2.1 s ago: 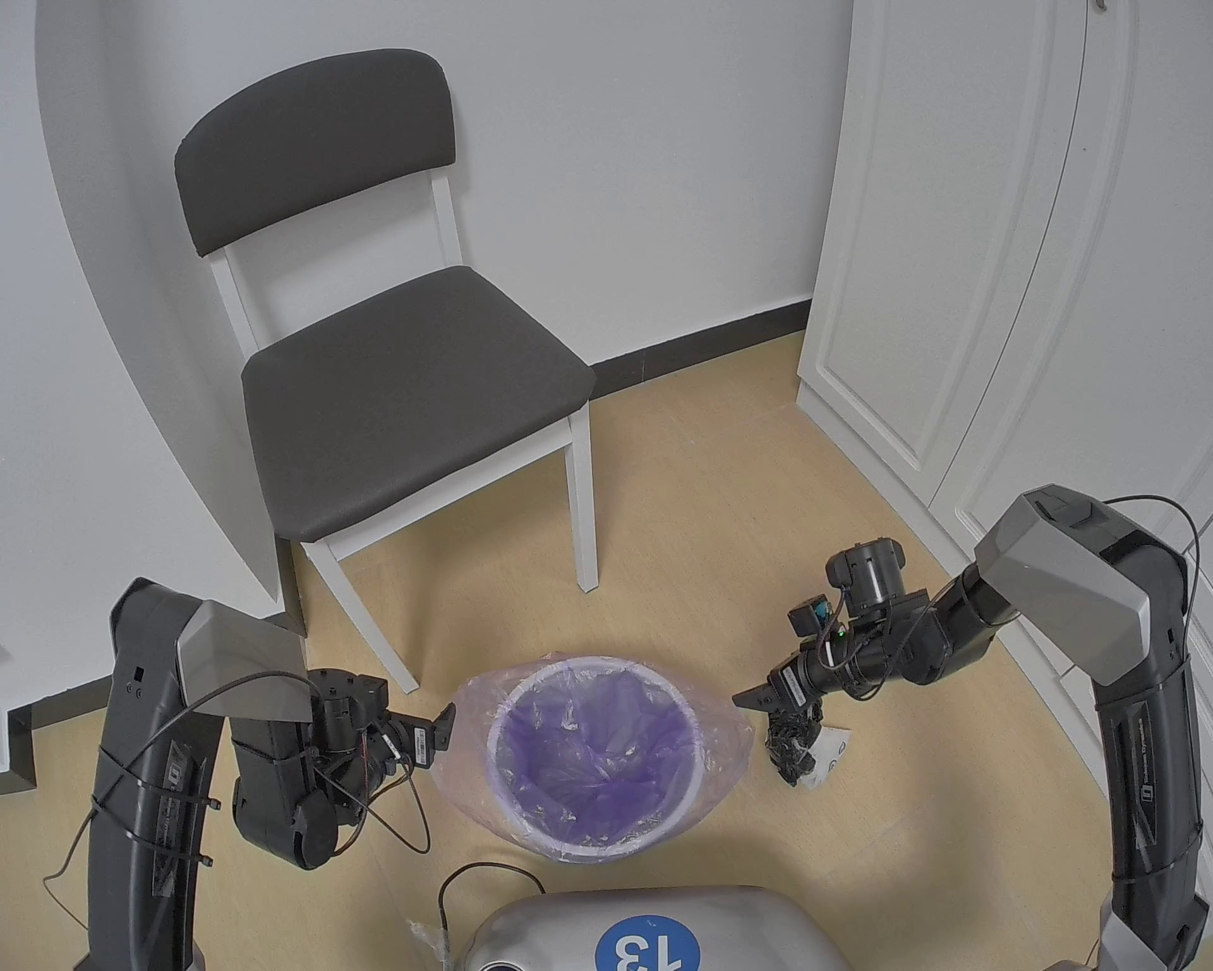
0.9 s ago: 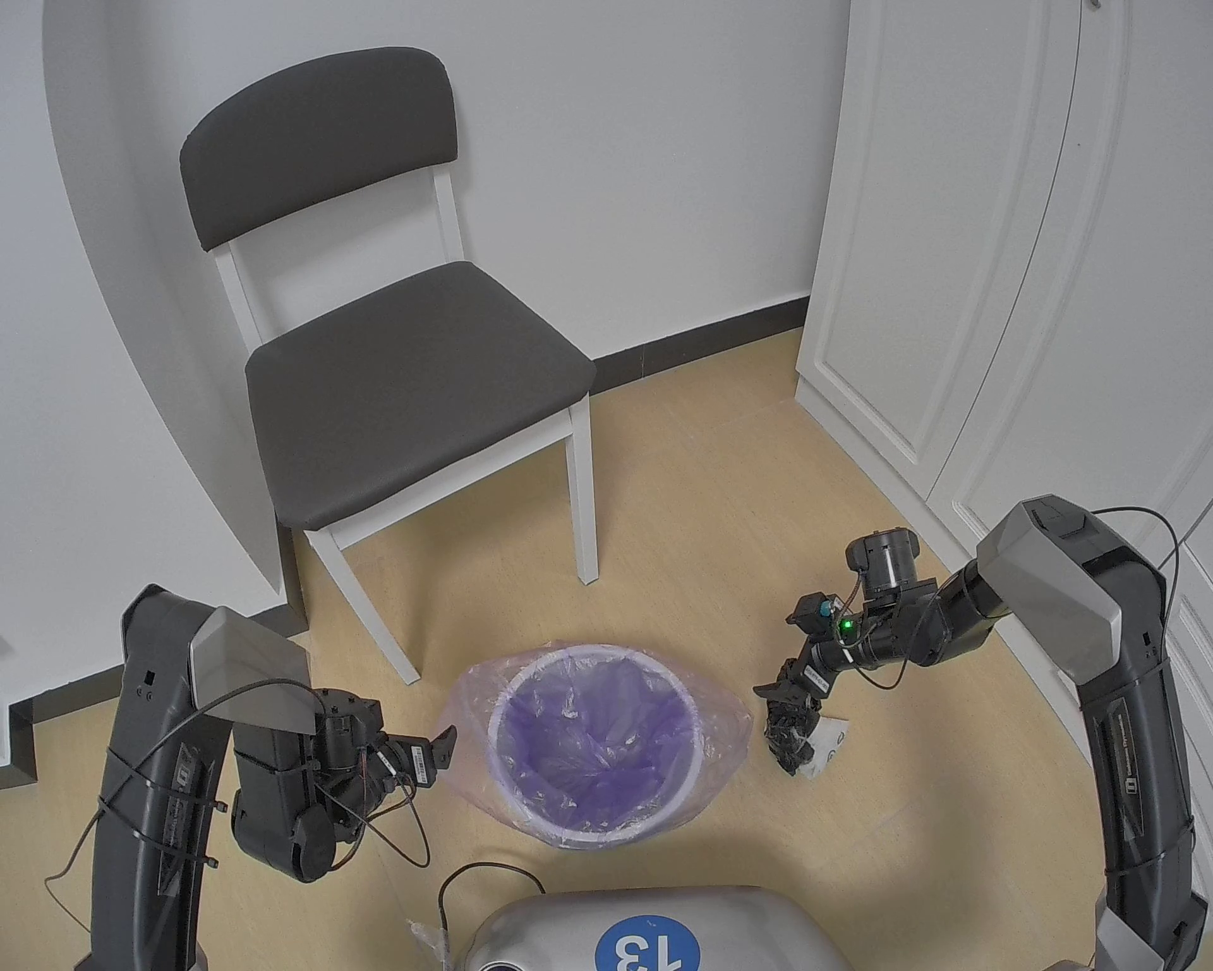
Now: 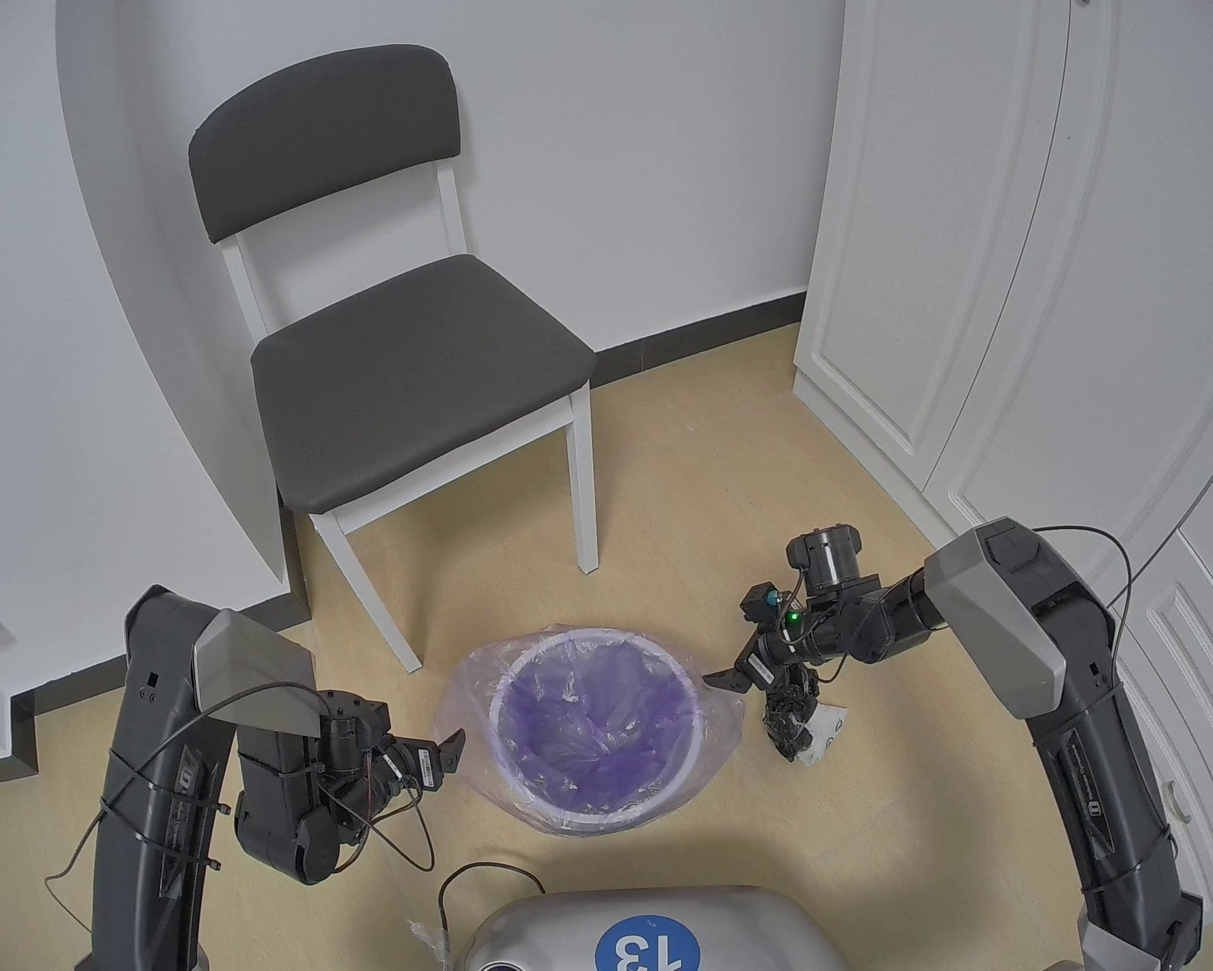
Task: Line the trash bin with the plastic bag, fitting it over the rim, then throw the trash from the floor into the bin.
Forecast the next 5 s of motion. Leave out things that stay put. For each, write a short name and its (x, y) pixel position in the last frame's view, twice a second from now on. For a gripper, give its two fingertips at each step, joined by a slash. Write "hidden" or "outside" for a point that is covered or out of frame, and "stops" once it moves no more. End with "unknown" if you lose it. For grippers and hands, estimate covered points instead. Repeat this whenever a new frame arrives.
robot's right gripper: (705, 675)/(745, 619) (693, 672)/(736, 621) (697, 631)/(755, 598) (719, 639)/(783, 613) (806, 609)/(878, 592) (858, 652)/(933, 629) (832, 636)/(902, 620) (788, 641)/(854, 627) (778, 683)/(835, 658) (774, 696)/(828, 670) (799, 686)/(803, 685)

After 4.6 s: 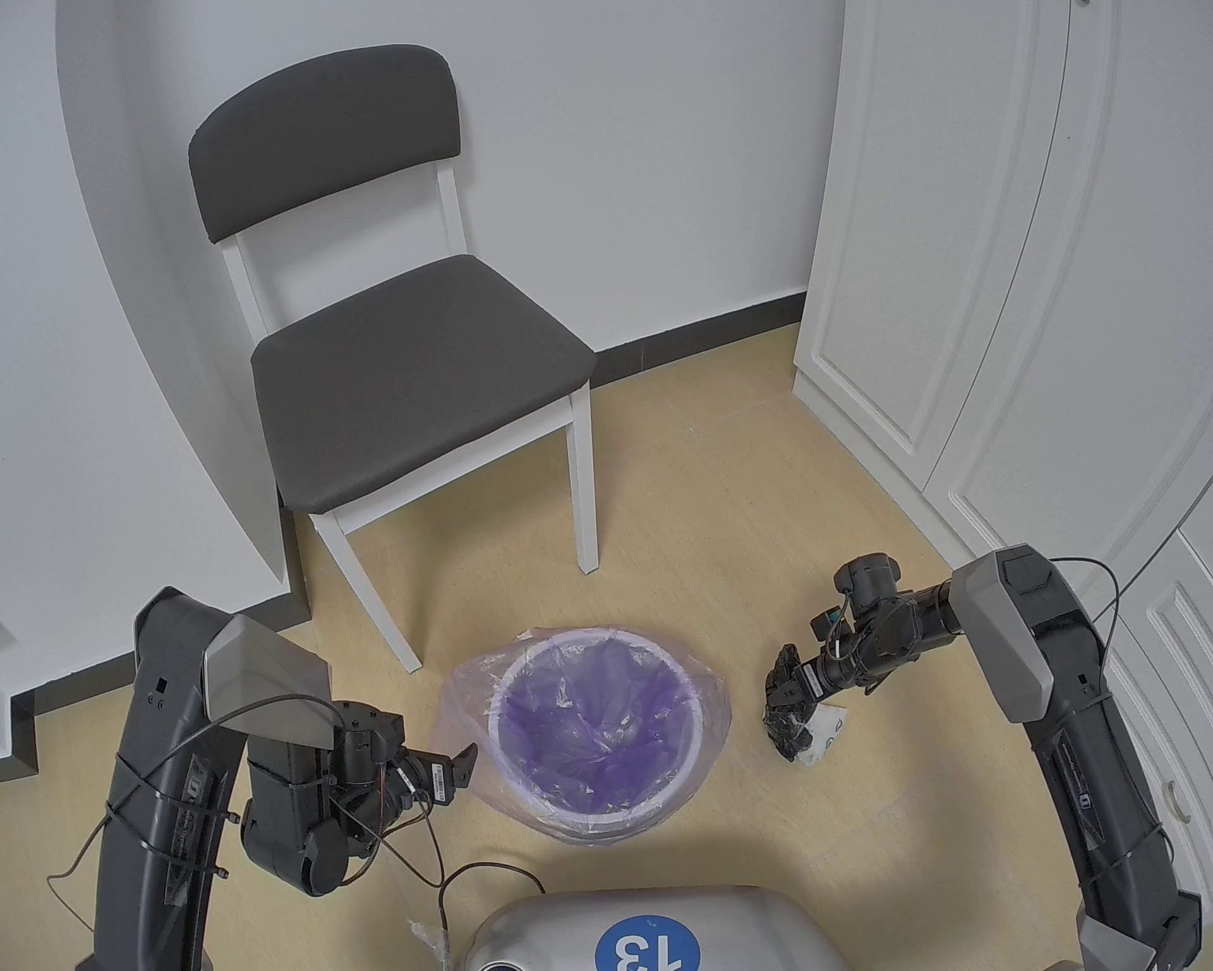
crumpled black wrapper with white label: (798, 709) (798, 708) (796, 695) (790, 661) (743, 604) (648, 602) (584, 666) (563, 701) (566, 701) (572, 697) (577, 692)
robot's left gripper: (396, 737)/(474, 753) (396, 737)/(474, 753) (395, 738)/(474, 753) (393, 739)/(472, 753) (389, 744)/(468, 757) (378, 722)/(456, 727) (364, 689)/(446, 693) (370, 682)/(453, 687) (371, 686)/(454, 692) stops
robot's right gripper: (773, 697)/(826, 671) (800, 686)/(803, 685) (806, 684)/(809, 683) (798, 637)/(801, 636) (779, 573)/(782, 572) (639, 600)/(644, 597) (599, 657)/(603, 654) (573, 691)/(576, 690) (580, 701)/(583, 700) (597, 697)/(600, 696) (604, 686)/(607, 684)

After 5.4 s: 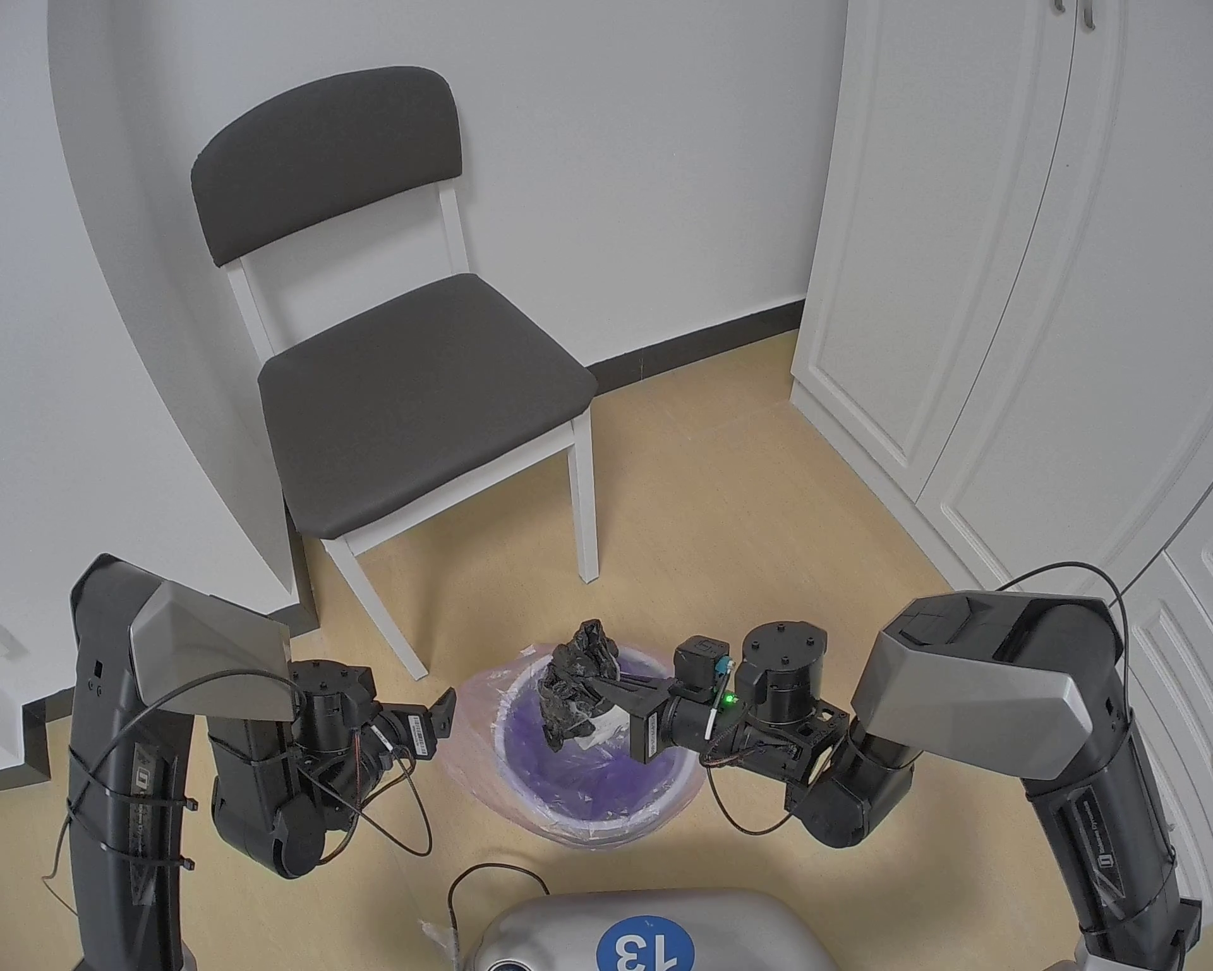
crumpled black wrapper with white label: (582, 688) (563, 700) (559, 717) (582, 715) (593, 710) (589, 713) (573, 749) stops
robot's left gripper: (370, 692)/(452, 698) (370, 696)/(452, 702) (371, 698)/(453, 704) (371, 698)/(453, 704) (371, 698)/(452, 704) (372, 700)/(453, 706) (370, 701)/(452, 707) (397, 694)/(476, 723) (389, 725)/(462, 759) (382, 682)/(455, 714) (383, 692)/(435, 755)
robot's right gripper: (593, 679)/(597, 677) (572, 707)/(575, 703) (572, 704)/(575, 701) (608, 705)/(610, 703) (606, 694)/(611, 690) (581, 714)/(631, 676) (591, 703)/(643, 653) (726, 645)/(778, 603) (788, 613)/(838, 577) (785, 638)/(834, 602) (782, 646)/(827, 606)

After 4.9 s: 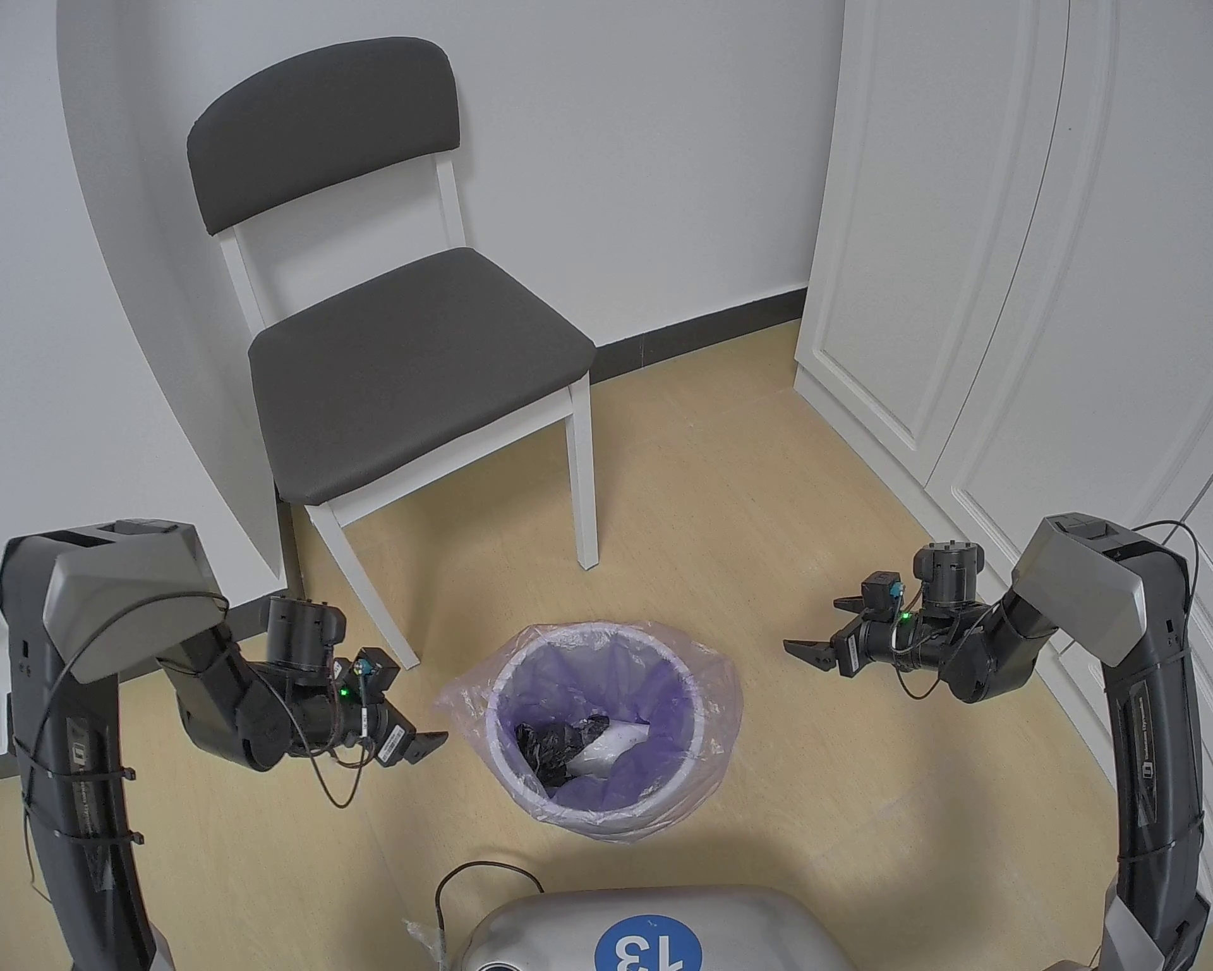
robot's left gripper: (384, 685)/(440, 745) (409, 664)/(456, 727) (444, 679)/(485, 736) (467, 701)/(469, 704) (449, 663)/(451, 666) (467, 632)/(469, 634) (480, 674)/(482, 677) (482, 674)/(485, 678) (456, 643)/(501, 695) (428, 644)/(476, 698) (383, 636)/(432, 691)
robot's right gripper: (784, 642)/(831, 605) (790, 650)/(830, 608) (792, 654)/(831, 614) (794, 657)/(833, 617) (792, 659)/(831, 619) (792, 661)/(830, 621) (794, 666)/(830, 627) (790, 668)/(826, 628) (774, 679)/(809, 636) (742, 714)/(780, 672) (748, 706)/(791, 667)

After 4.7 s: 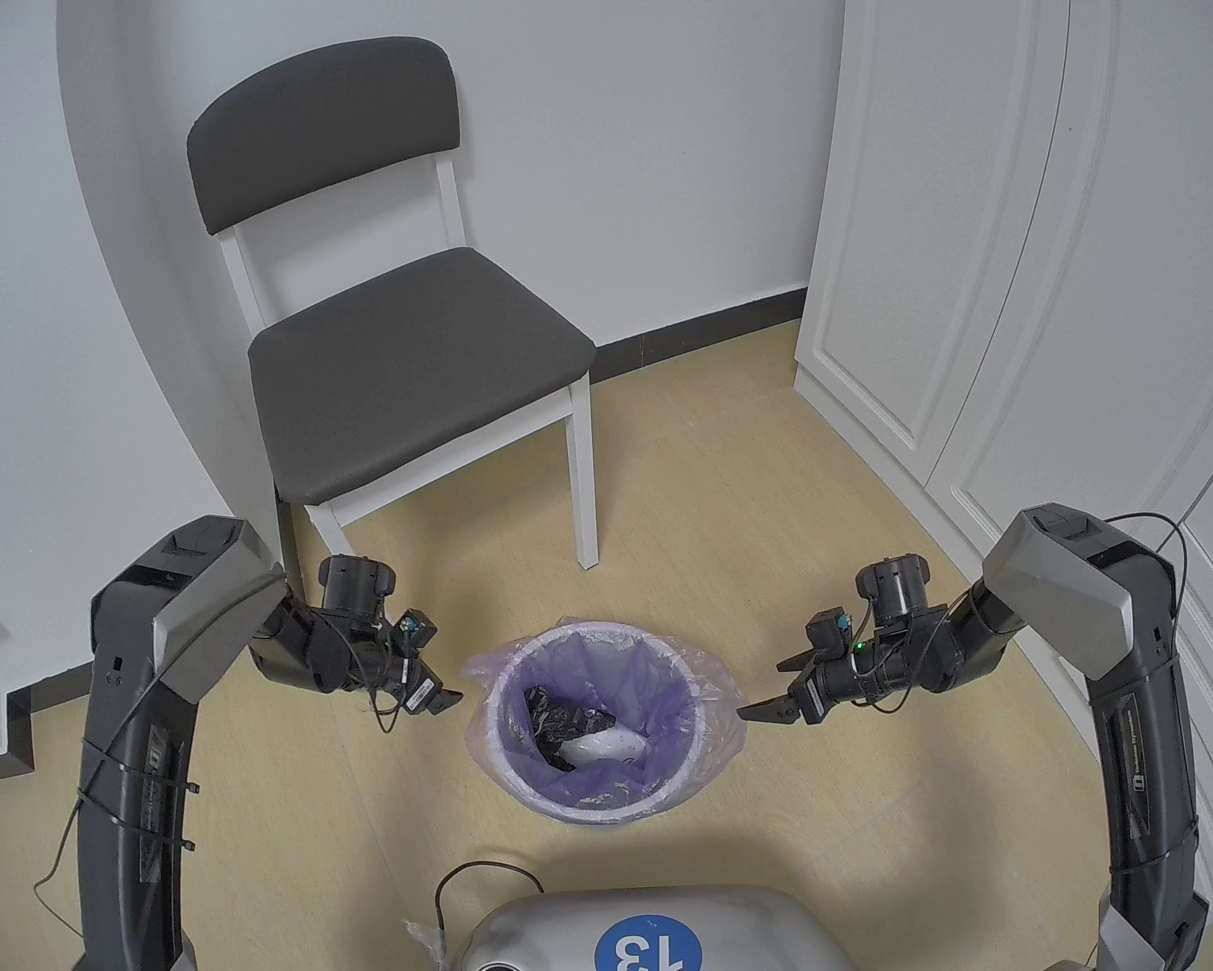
robot's left gripper: (404, 643)/(453, 698) (379, 636)/(428, 691) (365, 645)/(416, 700) (351, 649)/(403, 704) (345, 650)/(398, 704) (330, 647)/(385, 701) (293, 591)/(361, 637) (215, 479)/(296, 496) (120, 427)/(201, 426) (35, 450)/(111, 447) outside/(44, 554)
robot's right gripper: (741, 709)/(780, 668) (755, 702)/(797, 661) (747, 679)/(790, 634) (708, 690)/(754, 645) (695, 691)/(744, 651) (739, 673)/(789, 638) (810, 593)/(867, 565) (899, 387)/(971, 391) (1063, 254)/(1127, 282) (1200, 314)/outside outside

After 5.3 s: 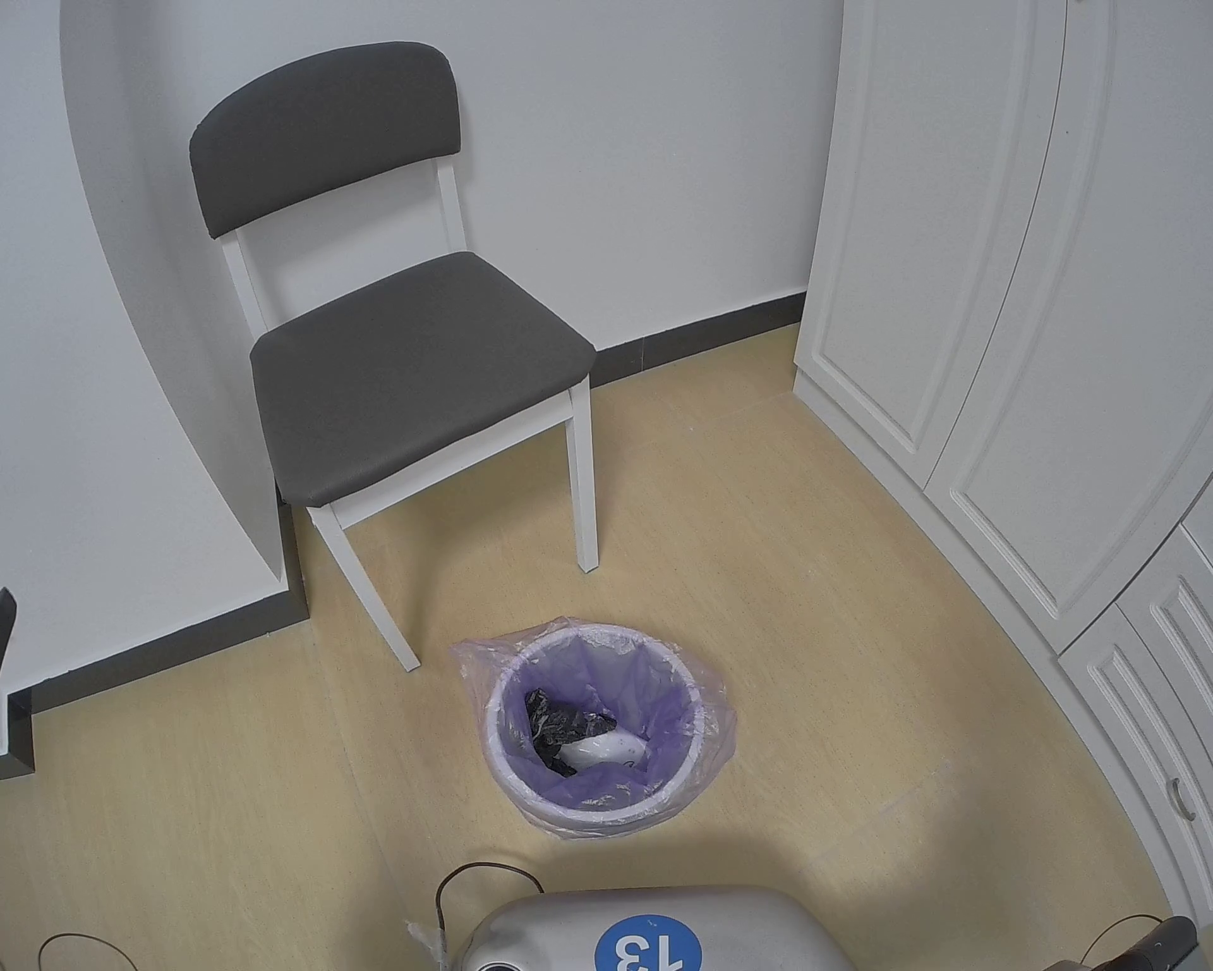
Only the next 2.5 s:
robot's left gripper: outside/(11, 611) outside outside/(16, 850) outside/(64, 799) (44, 810)/(121, 836) (54, 814)/(134, 846)
robot's right gripper: outside outside outside (1199, 775)/outside (1137, 821)/(1207, 769) (1157, 800)/outside

